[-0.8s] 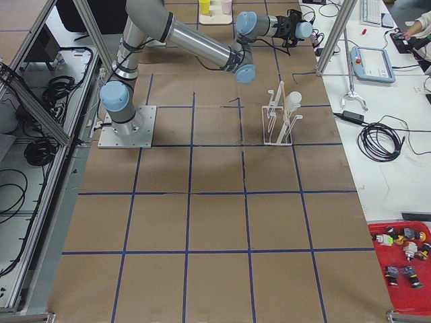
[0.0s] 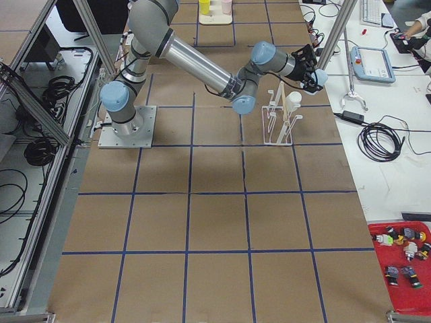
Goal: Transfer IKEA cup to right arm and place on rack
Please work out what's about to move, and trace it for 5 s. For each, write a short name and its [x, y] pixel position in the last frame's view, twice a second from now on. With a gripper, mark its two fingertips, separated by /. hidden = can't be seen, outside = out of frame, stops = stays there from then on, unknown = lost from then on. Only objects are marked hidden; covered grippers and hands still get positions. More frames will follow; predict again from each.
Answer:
light blue cup: [316, 81] [311, 96] [306, 106] [301, 111] [297, 121] [295, 123] stops
robot's right gripper: [318, 76]/[322, 88] [315, 94]/[319, 106] [308, 102]/[312, 114] [302, 108]/[305, 119] [302, 108]/[306, 119] [304, 106]/[308, 119] [309, 100]/[315, 115] [307, 91]/[313, 106] [279, 63]/[286, 76] [254, 35]/[257, 48] [227, 33]/[227, 45]

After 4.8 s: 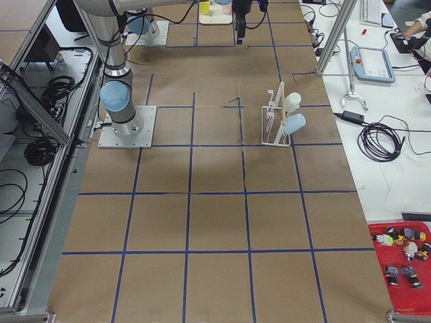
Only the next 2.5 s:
robot's right gripper: [238, 31]/[239, 44] [218, 37]/[218, 50] stops

